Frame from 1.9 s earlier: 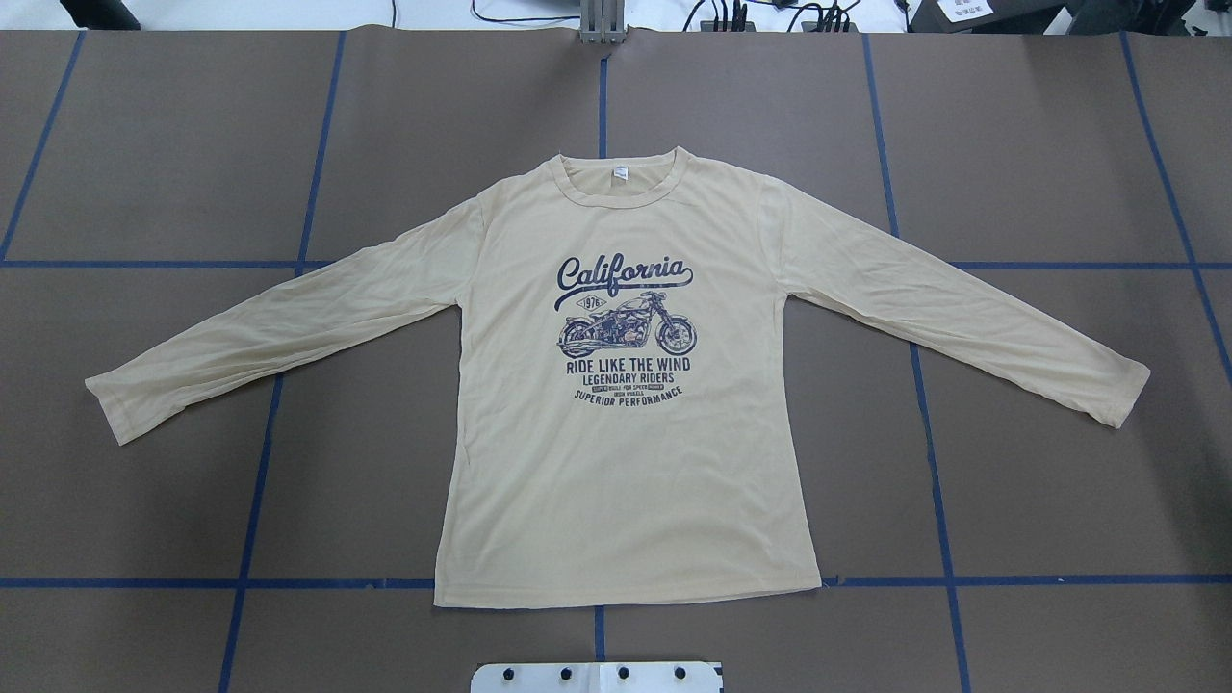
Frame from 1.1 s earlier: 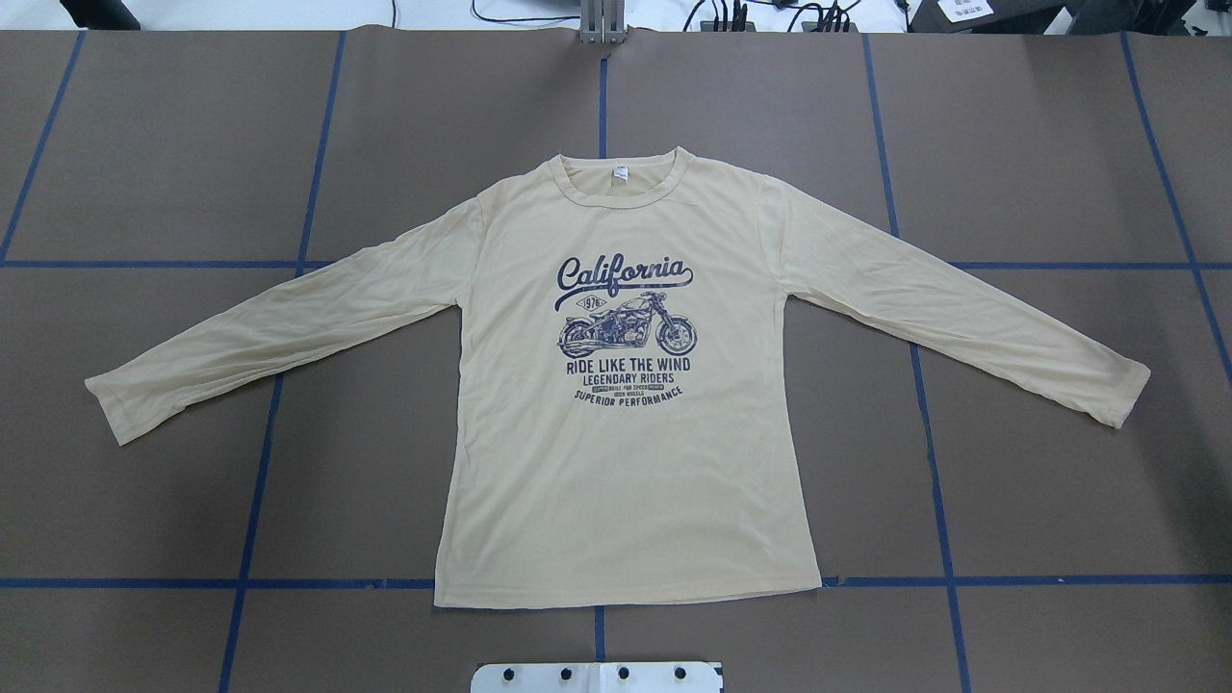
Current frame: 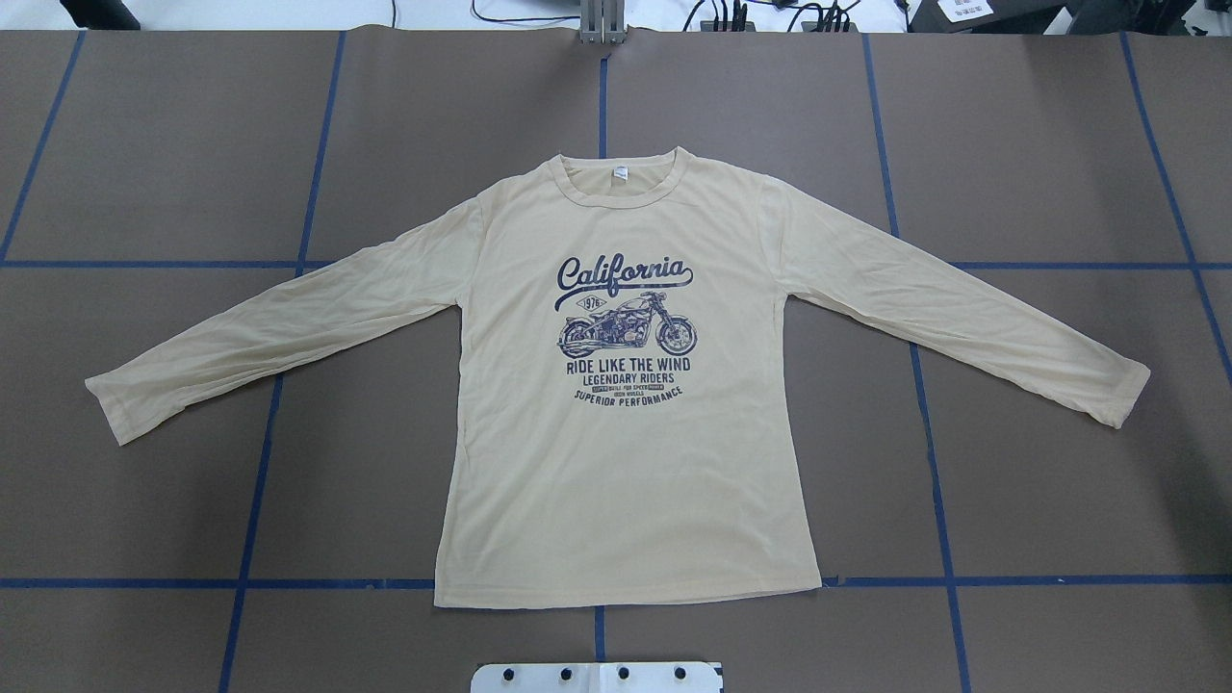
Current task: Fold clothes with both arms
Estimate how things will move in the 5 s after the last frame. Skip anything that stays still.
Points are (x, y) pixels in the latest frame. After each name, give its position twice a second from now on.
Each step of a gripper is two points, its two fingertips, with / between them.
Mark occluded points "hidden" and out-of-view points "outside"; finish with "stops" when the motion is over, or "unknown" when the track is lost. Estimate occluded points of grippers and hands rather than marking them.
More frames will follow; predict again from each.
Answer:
robot's right gripper: outside outside (1160, 348)/(1222, 349) (1128, 354)/(1190, 356) (1126, 359)/(1187, 362) (1125, 364)/(1183, 367) (1123, 367)/(1179, 369) (1124, 369)/(1172, 371) (1138, 371)/(1147, 372) (1124, 372)/(1124, 372) (1128, 349)/(1129, 349)

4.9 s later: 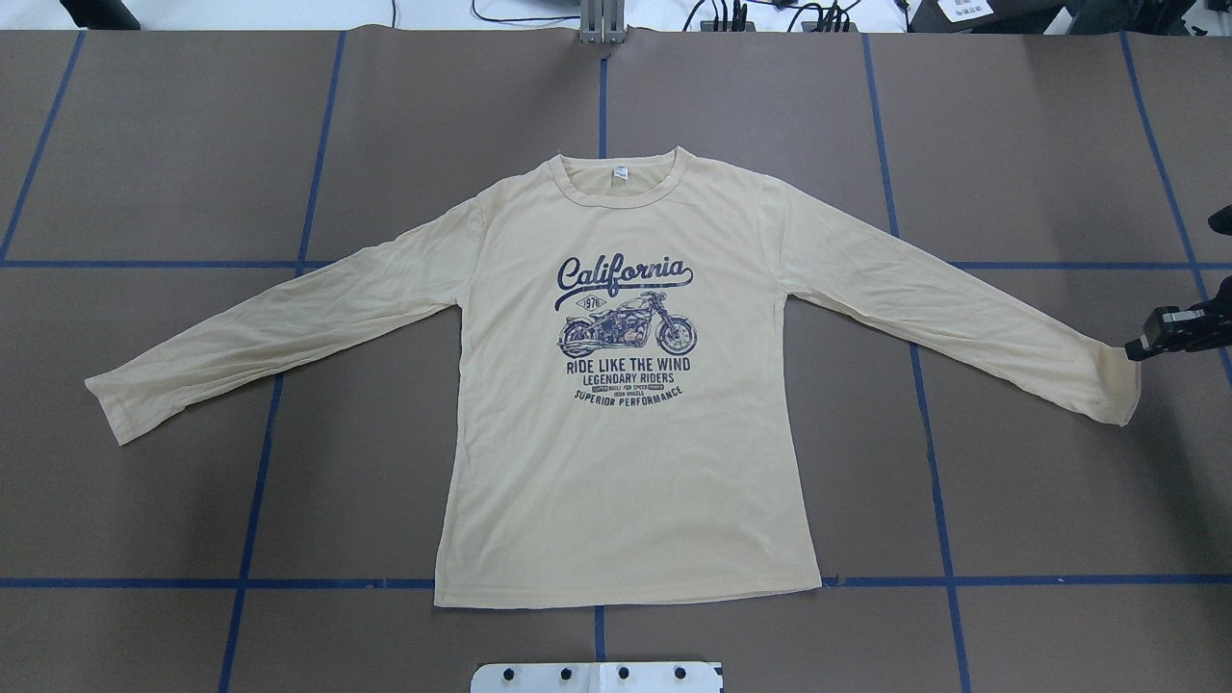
cream long-sleeve printed shirt: (620, 372) (613, 372) (597, 372) (583, 372) (576, 372) stops
robot's left gripper: outside outside outside outside outside outside outside outside outside outside/(36, 308) (20, 347)/(73, 363)
robot's right gripper: (1129, 355)/(1129, 355) (1063, 278)/(1064, 278) (853, 229)/(854, 229) (697, 184)/(698, 184) (576, 168)/(576, 168) (488, 194)/(488, 194) (439, 213)/(439, 213) (422, 212)/(431, 216) (399, 178)/(460, 205) (496, 173)/(562, 208) (557, 191)/(620, 225)

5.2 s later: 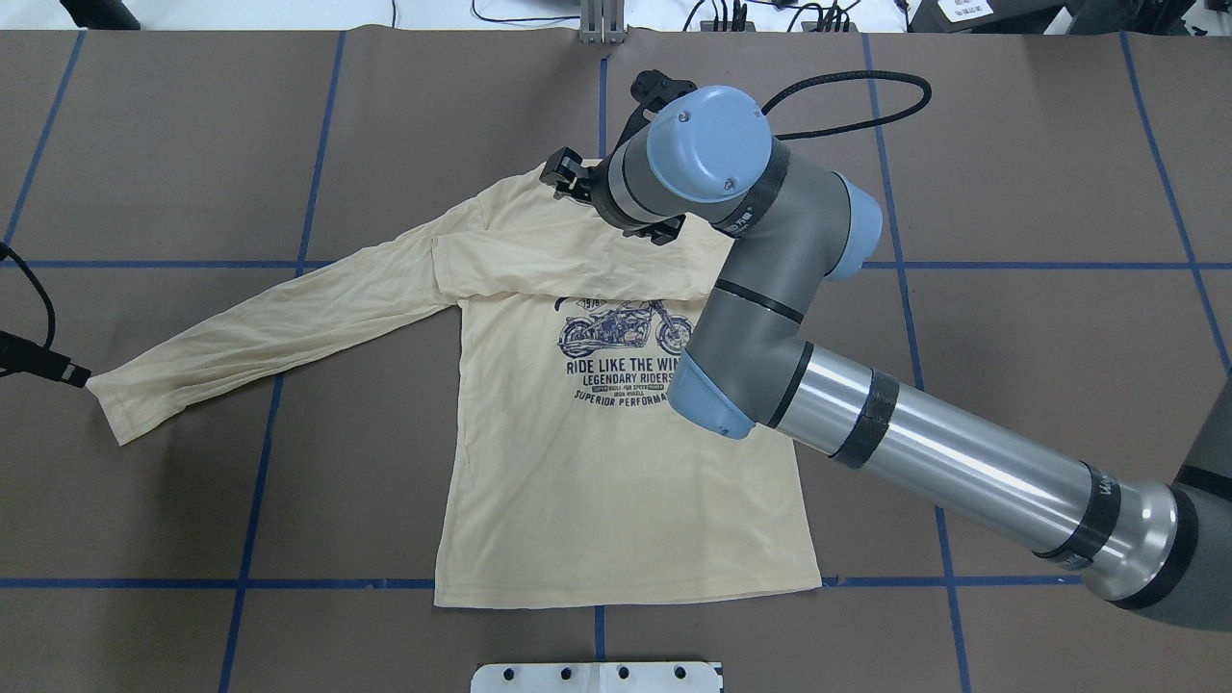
cream long-sleeve printed shirt: (568, 375) (568, 375) (568, 375) (568, 375) (568, 375) (568, 375) (568, 375) (568, 375) (578, 375) (595, 375) (608, 376)
robot's left gripper: (34, 365)/(85, 381) (59, 388)/(101, 404) (69, 386)/(104, 401) (72, 385)/(104, 400) (76, 387)/(104, 399) (80, 383)/(108, 396) (86, 383)/(109, 393) (100, 386)/(101, 387) (139, 353)/(140, 353) (313, 267)/(314, 266) (518, 203)/(519, 203)
robot's right gripper: (562, 194)/(624, 228) (561, 196)/(624, 231) (558, 203)/(622, 237) (552, 208)/(616, 242) (551, 212)/(614, 246) (550, 215)/(613, 248) (548, 218)/(612, 251) (549, 221)/(614, 254) (607, 231)/(672, 264) (787, 220)/(852, 245) (959, 237)/(1026, 247)

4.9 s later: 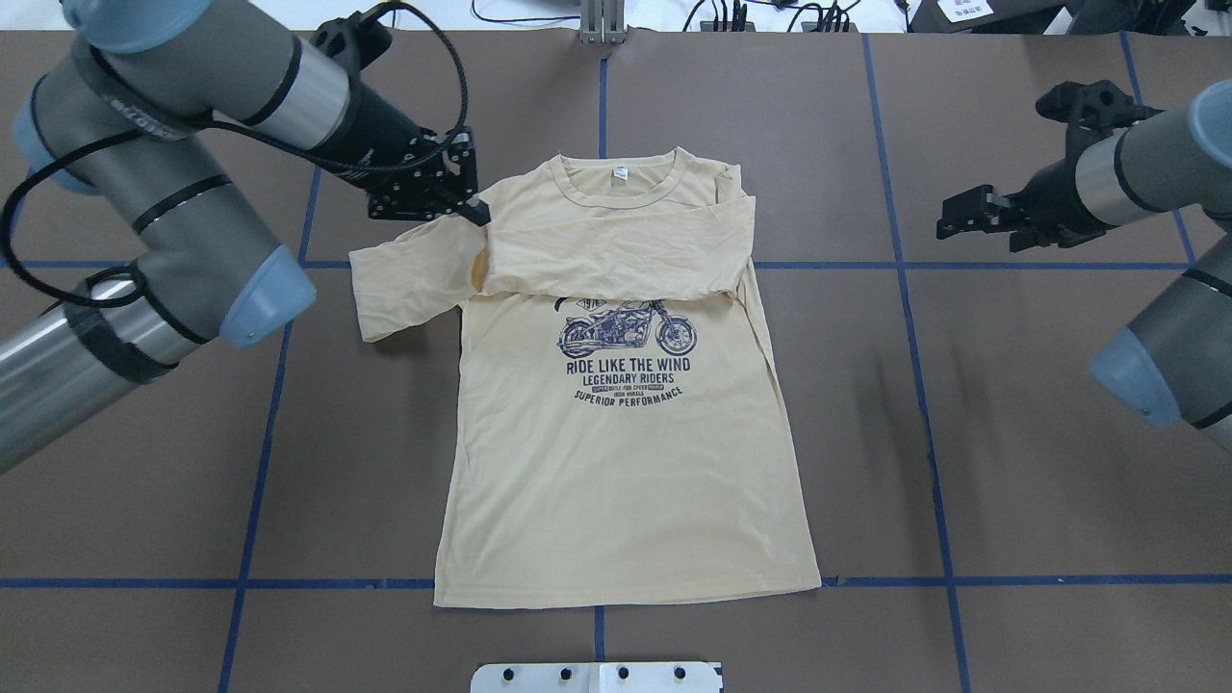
robot's left gripper: (491, 215)/(492, 214) (654, 141)/(655, 140) (725, 169)/(726, 168) (758, 190)/(759, 189) (751, 193)/(780, 163) (711, 239)/(768, 183) (574, 275)/(637, 235) (428, 271)/(490, 247) (403, 272)/(466, 253) stops
robot's right gripper: (940, 233)/(1007, 244) (1018, 266)/(1087, 270) (1054, 289)/(1123, 290) (1067, 304)/(1134, 305) (1058, 306)/(1120, 312) (928, 331)/(983, 353) (818, 389)/(875, 427) (770, 497)/(829, 541) (773, 547)/(831, 589) (773, 559)/(826, 597) (794, 569)/(811, 582)

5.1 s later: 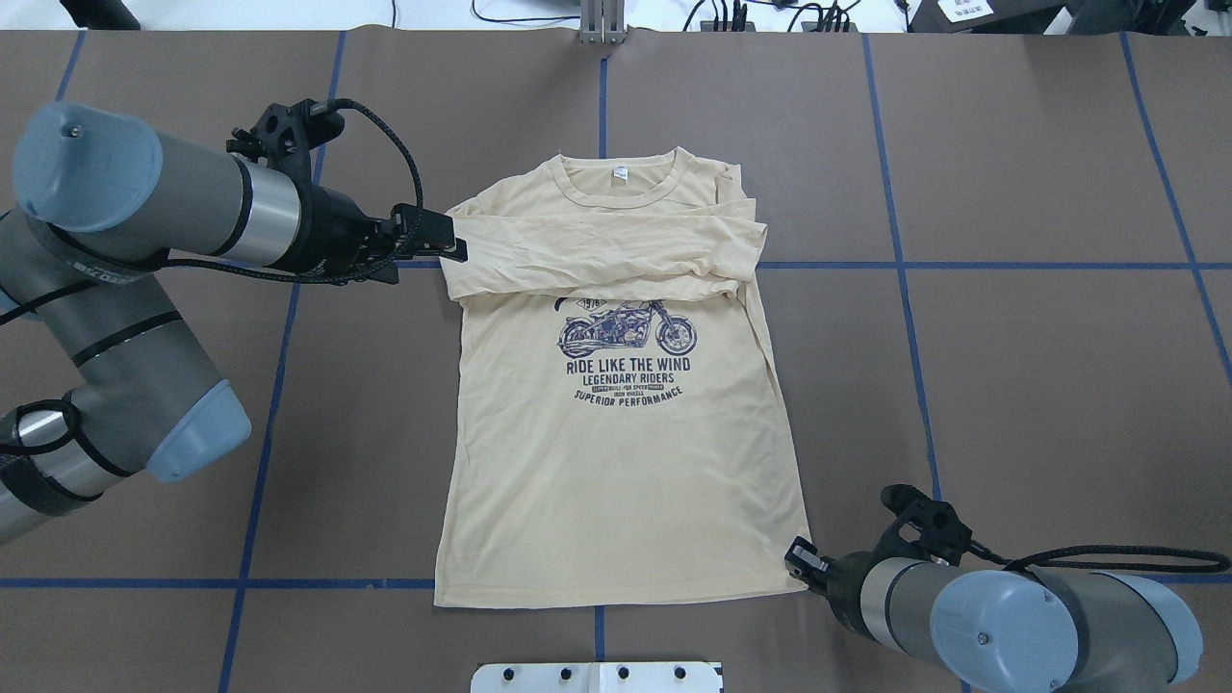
robot's left gripper: (401, 273)/(463, 253) (401, 274)/(464, 254) (400, 273)/(463, 253) (400, 273)/(463, 253) (399, 273)/(462, 252) (390, 282)/(452, 257) (387, 303)/(449, 273) (385, 308)/(447, 279) (384, 309)/(447, 280) (384, 310)/(447, 281) (386, 322)/(448, 287)
robot's right gripper: (795, 569)/(812, 581) (814, 570)/(832, 583) (812, 576)/(836, 593) (810, 578)/(834, 595) (817, 589)/(817, 589) (816, 586)/(816, 586) (815, 584)/(820, 588) (796, 571)/(839, 603) (795, 573)/(832, 601) (809, 580)/(816, 586) (814, 579)/(814, 579)

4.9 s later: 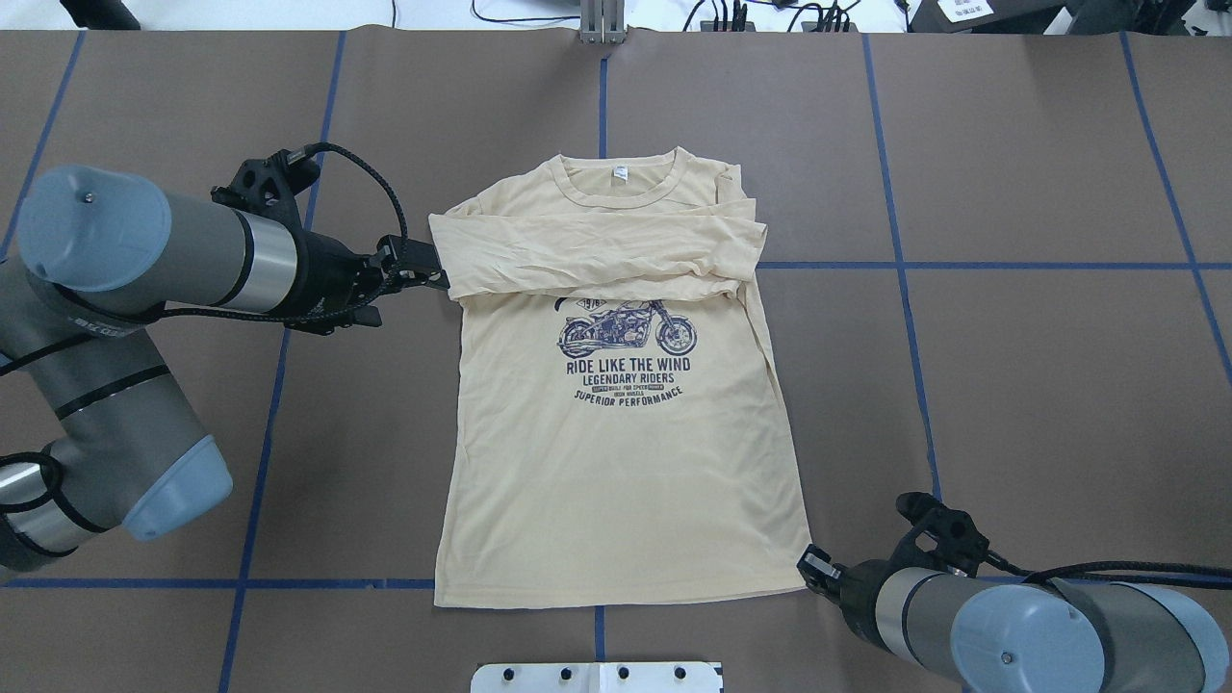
cream long-sleeve printed shirt: (620, 381) (622, 385) (629, 401) (631, 406) (631, 406) (631, 406) (631, 406) (631, 406) (630, 408) (626, 403) (620, 390)
robot's left gripper: (384, 318)/(446, 284) (412, 404)/(475, 364) (418, 491)/(486, 457) (414, 541)/(482, 509) (434, 598)/(482, 578) (438, 623)/(483, 605) (437, 627)/(481, 609) (437, 625)/(470, 612) (451, 618)/(452, 618) (408, 625)/(409, 624) (387, 651)/(387, 651)
robot's right gripper: (813, 580)/(814, 580) (825, 595)/(825, 595) (836, 627)/(836, 628) (832, 638)/(832, 638) (831, 632)/(832, 632) (830, 629)/(830, 629) (830, 628)/(830, 628) (831, 627)/(831, 628) (832, 627)/(832, 628) (828, 625)/(828, 625) (841, 619)/(841, 619)

